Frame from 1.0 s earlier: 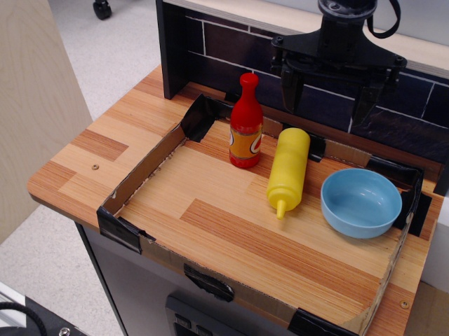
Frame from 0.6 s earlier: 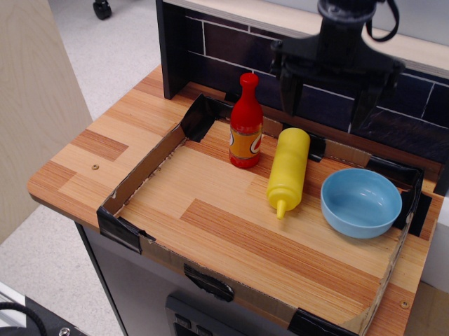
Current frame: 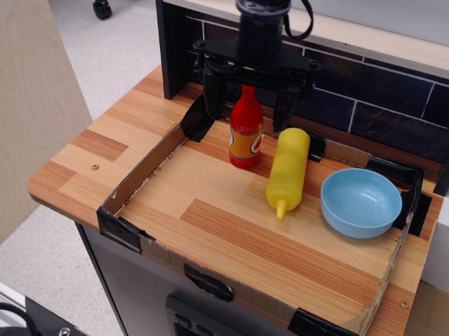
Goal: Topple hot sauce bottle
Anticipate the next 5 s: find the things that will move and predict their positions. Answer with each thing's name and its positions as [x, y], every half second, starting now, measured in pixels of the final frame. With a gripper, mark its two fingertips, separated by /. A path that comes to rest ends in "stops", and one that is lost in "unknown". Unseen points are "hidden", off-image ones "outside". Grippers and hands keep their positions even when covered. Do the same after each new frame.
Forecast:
red hot sauce bottle: [246, 126] [246, 126] [246, 126] [246, 126] [247, 126] [241, 125] [236, 125] [231, 144] [223, 165] [216, 166] [215, 166]
black robot gripper: [213, 118]/[279, 131] [200, 98]/[264, 110] [216, 87]/[278, 99] [227, 89]/[273, 97] [236, 90]/[263, 94] [222, 107]/[250, 111] [209, 123]/[236, 129] [208, 176]/[235, 182] [192, 213]/[218, 218] [174, 208]/[218, 218] [162, 184]/[223, 200]

